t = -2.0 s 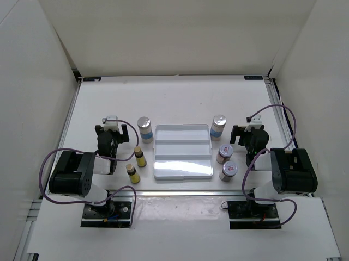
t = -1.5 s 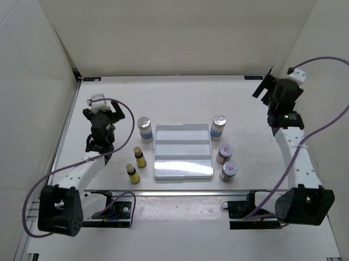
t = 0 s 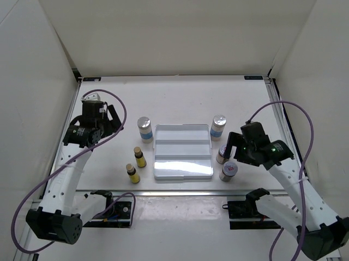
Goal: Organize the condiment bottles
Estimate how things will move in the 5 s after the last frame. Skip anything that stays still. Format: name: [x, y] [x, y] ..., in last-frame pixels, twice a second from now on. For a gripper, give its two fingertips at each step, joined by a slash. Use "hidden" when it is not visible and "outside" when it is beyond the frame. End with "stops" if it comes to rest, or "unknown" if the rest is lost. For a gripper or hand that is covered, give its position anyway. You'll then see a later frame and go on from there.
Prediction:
short spice jar with silver lid: [228, 171] [228, 171] [229, 170] [214, 166] [197, 162] stops
short spice jar with silver lid: [225, 154] [225, 154] [225, 154] [225, 154] [225, 154] [225, 154] [225, 154] [225, 154] [220, 144] [218, 140] [219, 141]
robot's right gripper: [224, 155]/[244, 160] [221, 166]/[239, 171] [224, 168]/[238, 172] [202, 159]/[216, 158] [189, 161]/[202, 160] [192, 156]/[212, 154] [219, 147]/[242, 148] [217, 149]/[237, 149] [223, 156]/[226, 156] [226, 148]/[241, 151] [212, 144]/[230, 146]

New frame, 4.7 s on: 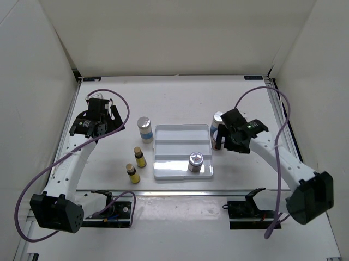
short spice jar with silver lid: [218, 140] [219, 141] [219, 140] [224, 147] [213, 142] [176, 152] [170, 160] stops
robot's left gripper: [101, 134]/[120, 127] [102, 134]/[120, 127] [102, 134]/[120, 127] [102, 134]/[120, 127] [102, 134]/[120, 127] [102, 134]/[120, 127] [102, 134]/[120, 127] [102, 134]/[120, 127] [102, 134]/[121, 127] [103, 131]/[117, 126] [122, 138]/[134, 135]
robot's right gripper: [220, 148]/[239, 151] [211, 141]/[228, 143] [213, 138]/[225, 140] [219, 148]/[232, 150] [206, 140]/[221, 140] [169, 155]/[182, 149] [163, 163]/[175, 158] [162, 163]/[177, 157] [159, 146]/[171, 142] [140, 152]/[155, 145] [179, 142]/[201, 136]

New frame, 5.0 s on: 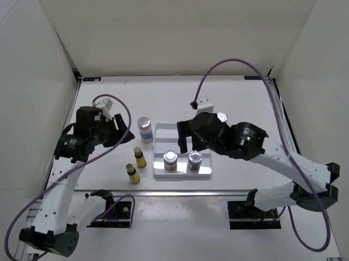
small yellow-label bottle: [140, 157] [140, 157] [140, 157] [146, 150] [156, 134] [181, 132] [193, 137] stops
robot's left gripper: [122, 138]/[134, 135] [130, 152]/[142, 149] [133, 152]/[142, 151] [135, 148]/[141, 147] [141, 124]/[148, 124] [183, 122]/[190, 123] [192, 130]/[198, 131] [191, 130]/[200, 133] [178, 110]/[197, 114] [121, 140]/[142, 138] [122, 169]/[139, 166]
robot's right gripper: [179, 142]/[201, 136] [205, 145]/[227, 141] [224, 147]/[247, 146] [227, 147]/[251, 147] [234, 145]/[257, 148] [228, 145]/[252, 148] [237, 145]/[259, 149] [233, 146]/[256, 149] [234, 146]/[257, 149] [233, 146]/[256, 148] [231, 146]/[254, 148]

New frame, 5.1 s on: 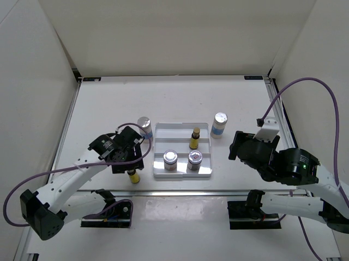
small yellow-label bottle: [133, 173] [134, 173] [137, 170] [143, 155] [156, 137] [164, 138] stops
robot's left gripper: [125, 171]/[141, 168] [129, 169]/[141, 166] [132, 168]/[139, 167] [136, 146]/[144, 145] [153, 132]/[160, 132] [162, 133]/[168, 133] [164, 133]/[172, 133] [149, 126]/[167, 126] [129, 123]/[147, 120] [134, 125]/[150, 122] [139, 122]/[151, 120]
robot's right gripper: [231, 146]/[254, 148] [231, 146]/[255, 148] [231, 146]/[255, 148] [232, 146]/[255, 148] [232, 147]/[255, 149] [232, 147]/[255, 149] [233, 147]/[256, 149] [232, 147]/[255, 149] [233, 148]/[257, 150] [240, 148]/[262, 151] [239, 148]/[261, 151]

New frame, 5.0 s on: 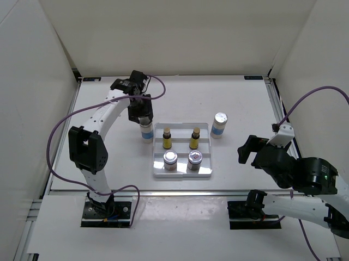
tall blue-label shaker: [146, 129] [147, 129] [145, 128] [148, 122] [155, 112] [161, 118] [162, 120] [162, 123] stops
robot's left gripper: [139, 122]/[151, 120] [138, 120]/[151, 118] [135, 124]/[153, 122] [136, 121]/[149, 120] [148, 106]/[161, 106] [155, 115]/[168, 116] [156, 118]/[169, 118] [155, 123]/[168, 124] stops

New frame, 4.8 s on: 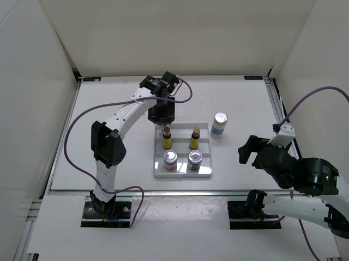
tall blue-label shaker: [219, 126] [219, 126] [219, 126] [219, 126] [219, 126] [219, 126] [219, 126] [220, 125] [212, 120] [201, 121] [195, 125]
robot's left gripper: [157, 123]/[169, 123] [157, 124]/[171, 125] [156, 124]/[169, 124] [157, 117]/[172, 117] [123, 116]/[142, 116] [112, 133]/[131, 132] [115, 128]/[134, 128] stops
robot's right gripper: [240, 148]/[262, 151] [240, 148]/[262, 151] [239, 149]/[262, 151] [239, 149]/[262, 151] [228, 149]/[252, 148] [215, 125]/[236, 125] [214, 121]/[232, 122] [216, 120]/[228, 121] [206, 112]/[219, 110] [194, 117]/[207, 115] [190, 119]/[205, 118]

